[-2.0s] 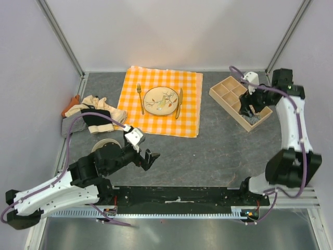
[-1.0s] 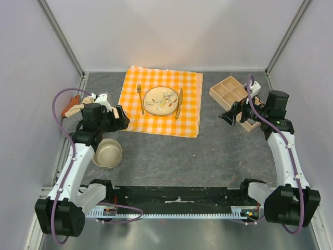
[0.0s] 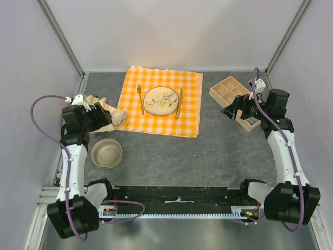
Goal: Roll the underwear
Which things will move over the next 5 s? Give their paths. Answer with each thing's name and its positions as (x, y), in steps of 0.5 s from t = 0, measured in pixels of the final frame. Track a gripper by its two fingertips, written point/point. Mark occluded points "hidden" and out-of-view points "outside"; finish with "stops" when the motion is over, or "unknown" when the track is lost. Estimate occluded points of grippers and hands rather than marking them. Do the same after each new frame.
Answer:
black underwear with cream waistband: (97, 119) (96, 119) (95, 119) (109, 117) (148, 125) (163, 141) (179, 158) (180, 159) (181, 156) (184, 151) (189, 148)
robot's left gripper: (95, 122)/(110, 116) (88, 136)/(98, 129) (91, 123)/(91, 123) (102, 100)/(102, 100) (149, 118)/(149, 118) (180, 149)/(181, 149) (151, 126)/(162, 127) (138, 134)/(149, 135) (139, 147)/(149, 146) (154, 168)/(164, 170) (171, 164)/(177, 165)
robot's right gripper: (222, 110)/(235, 106) (217, 115)/(226, 108) (217, 116)/(225, 108) (216, 120)/(222, 110) (212, 144)/(212, 126) (212, 152)/(211, 133) (203, 166)/(196, 148) (187, 177)/(179, 167) (184, 167)/(184, 167) (192, 141)/(192, 141) (192, 135)/(192, 135)

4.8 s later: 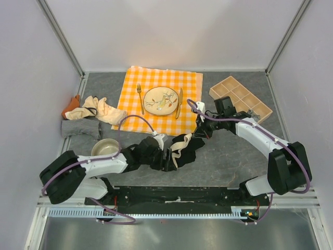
black underwear with cream waistband: (185, 149) (195, 147) (205, 146) (200, 153) (196, 154) (195, 154) (201, 157) (204, 160) (204, 160) (204, 160) (205, 151)
robot's left gripper: (165, 166)/(176, 169) (174, 164)/(174, 164) (180, 166)/(180, 166) (175, 171)/(175, 171) (161, 155)/(166, 156) (158, 155)/(166, 158) (163, 158)/(170, 160) (165, 154)/(172, 157) (161, 159)/(167, 161) (159, 158)/(165, 161) (157, 155)/(164, 159)
robot's right gripper: (192, 136)/(192, 136) (192, 135)/(192, 135) (214, 122)/(214, 122) (205, 123)/(205, 123) (203, 118)/(208, 111) (201, 151)/(201, 148) (211, 164)/(210, 163) (210, 151)/(210, 145) (210, 139)/(214, 131) (210, 138)/(212, 135) (208, 127)/(208, 127)

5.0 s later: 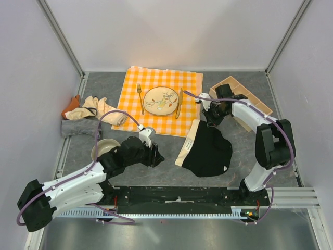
black underwear with cream waistband: (205, 150) (204, 154) (203, 158) (203, 159) (203, 159) (203, 157) (203, 155) (203, 154) (203, 155) (201, 158) (201, 159)
robot's left gripper: (157, 155)/(164, 158) (156, 154)/(163, 157) (154, 156)/(161, 159) (156, 159)/(162, 161) (165, 161)/(171, 163) (177, 158)/(177, 158) (190, 152)/(190, 152) (188, 148)/(188, 148) (185, 147)/(185, 147) (178, 148)/(180, 148) (169, 149)/(171, 149)
robot's right gripper: (208, 125)/(208, 125) (205, 135)/(205, 135) (195, 152)/(195, 152) (197, 162)/(197, 162) (196, 162)/(196, 162) (196, 144)/(196, 144) (196, 136)/(196, 136) (197, 134)/(197, 134) (197, 138)/(197, 138) (196, 153)/(196, 153) (195, 162)/(195, 162)

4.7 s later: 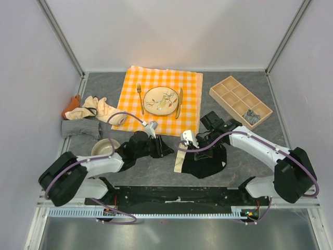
black underwear with cream waistband: (201, 159) (201, 160) (201, 160) (201, 160) (201, 161) (200, 159) (200, 159) (199, 159) (199, 158) (197, 154) (196, 151)
robot's left gripper: (171, 151)/(173, 151) (171, 152)/(174, 153) (182, 150)/(184, 151) (187, 154)/(189, 154) (182, 154)/(184, 154) (181, 152)/(183, 152) (180, 150)/(182, 150) (178, 147)/(181, 147) (180, 144)/(183, 144) (184, 152)/(186, 152) (177, 148)/(179, 148)
robot's right gripper: (194, 158)/(194, 158) (196, 164)/(196, 164) (197, 166)/(197, 166) (197, 165)/(197, 165) (198, 168)/(197, 164) (205, 158)/(204, 152) (210, 167)/(210, 166) (209, 155)/(209, 151) (216, 160)/(216, 160) (216, 161)/(216, 159) (212, 147)/(212, 143)

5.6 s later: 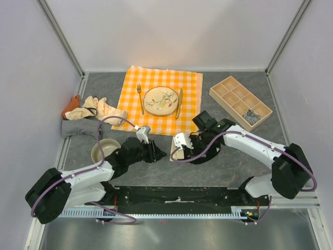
robot's left gripper: (163, 153)/(166, 153) (159, 161)/(161, 161) (159, 162)/(162, 162) (163, 160)/(166, 160) (168, 157)/(171, 157) (172, 158)/(172, 158) (171, 159)/(171, 159) (165, 156)/(167, 156) (168, 155)/(172, 159) (161, 152)/(169, 163) (174, 170)/(176, 185)
robot's right gripper: (191, 157)/(189, 148) (181, 159)/(180, 153) (179, 159)/(178, 152) (178, 157)/(177, 153) (177, 156)/(177, 155) (176, 154)/(176, 154) (174, 155)/(174, 154) (176, 159)/(175, 153) (195, 164)/(192, 154) (192, 165)/(189, 158) (193, 165)/(193, 165)

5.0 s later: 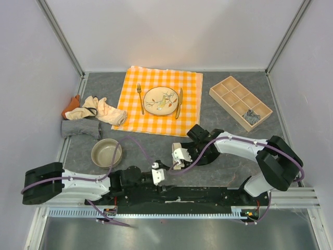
black underwear with cream waistband: (196, 154) (198, 159) (199, 163) (200, 164) (200, 164) (201, 164) (202, 159) (199, 156) (196, 154) (193, 152) (193, 149)
robot's left gripper: (173, 169)/(176, 184) (183, 176)/(183, 191) (186, 173)/(187, 185) (185, 173)/(187, 186) (178, 163)/(180, 165) (186, 167)/(186, 167) (187, 163)/(187, 163) (183, 167)/(183, 167) (181, 169)/(181, 169) (176, 170)/(177, 171) (175, 167)/(178, 170)
robot's right gripper: (193, 165)/(193, 165) (196, 174)/(196, 174) (197, 173)/(197, 173) (199, 174)/(199, 174) (199, 174)/(199, 174) (200, 173)/(200, 173) (201, 167)/(201, 167) (197, 164)/(197, 164) (193, 156)/(193, 156) (189, 152)/(189, 152) (188, 152)/(188, 152)

